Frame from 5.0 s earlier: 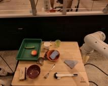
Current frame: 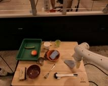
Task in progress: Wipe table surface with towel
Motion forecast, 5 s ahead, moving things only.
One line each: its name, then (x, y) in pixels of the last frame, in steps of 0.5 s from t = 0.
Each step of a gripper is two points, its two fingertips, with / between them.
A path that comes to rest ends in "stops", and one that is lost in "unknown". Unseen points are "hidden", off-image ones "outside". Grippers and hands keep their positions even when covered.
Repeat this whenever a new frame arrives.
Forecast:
grey towel: (71, 64) (71, 64) (71, 64) (71, 64) (71, 64) (71, 64) (71, 64) (71, 64) (70, 64) (70, 64) (69, 62)
robot's right gripper: (77, 68)/(72, 58) (77, 68)/(72, 58) (77, 69)/(72, 59) (76, 69)/(71, 59) (76, 69)/(71, 59) (75, 69)/(70, 59) (75, 69)/(70, 59) (75, 69)/(70, 60) (74, 68)/(70, 61) (72, 65)/(72, 63) (71, 62)/(71, 61)

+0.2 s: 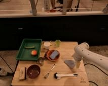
grey towel: (71, 64) (71, 64) (71, 64) (71, 64) (71, 64) (71, 64) (71, 64) (70, 64) (70, 64) (70, 63) (69, 62)
robot's right gripper: (77, 68)/(72, 58) (77, 68)/(72, 58) (77, 69)/(72, 59) (76, 69)/(71, 59) (75, 69)/(71, 59) (75, 69)/(70, 59) (75, 69)/(70, 59) (74, 68)/(70, 60) (73, 67)/(71, 62) (72, 64)/(72, 64) (71, 62)/(71, 61)

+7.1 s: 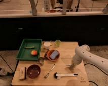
grey towel: (71, 67) (68, 62) (65, 63) (67, 66) (69, 63) (66, 62) (66, 67) (72, 63) (68, 62) (65, 64) (68, 63)
robot's right gripper: (74, 66)/(73, 65) (71, 60)/(70, 59) (67, 63)/(66, 62) (70, 66)/(70, 65) (72, 61)/(71, 60) (67, 61)/(67, 61) (70, 66)/(69, 65) (74, 62)/(74, 62) (69, 61)/(68, 60) (66, 64)/(66, 63) (73, 63)/(72, 62)

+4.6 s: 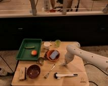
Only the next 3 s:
grey towel: (64, 65) (69, 63) (70, 62) (67, 63) (69, 63) (70, 64) (71, 64)
robot's right gripper: (67, 64)/(66, 63) (74, 62)/(73, 62) (72, 61)/(72, 60) (67, 63)/(67, 62) (73, 65)/(73, 65) (77, 64)/(76, 63) (71, 63)/(70, 62)

